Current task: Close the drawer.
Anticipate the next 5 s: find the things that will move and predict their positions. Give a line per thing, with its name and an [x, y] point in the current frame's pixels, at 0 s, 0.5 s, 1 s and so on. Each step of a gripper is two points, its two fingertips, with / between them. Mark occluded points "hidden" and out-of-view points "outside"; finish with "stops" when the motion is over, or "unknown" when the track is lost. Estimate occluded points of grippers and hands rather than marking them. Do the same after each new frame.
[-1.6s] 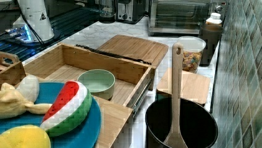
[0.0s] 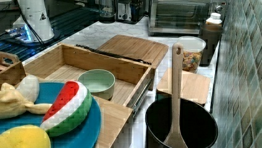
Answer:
wooden drawer with black handle: [91, 76] [91, 76] [91, 76] [91, 76] [91, 76] [91, 76] [82, 84] [67, 96] [59, 103] [54, 107] [49, 112]
light green bowl: [96, 85] [96, 85] [96, 85] [96, 85] [96, 85] [96, 85] [87, 93] hidden hidden hidden hidden
black robot gripper: outside outside [132, 46]/[133, 45] [132, 51]/[133, 49] [131, 57]/[133, 56] [127, 60]/[128, 59] [112, 68]/[114, 67] [101, 80]/[102, 78] [96, 87]/[98, 85] [92, 92]/[94, 90] [88, 97]/[90, 95]

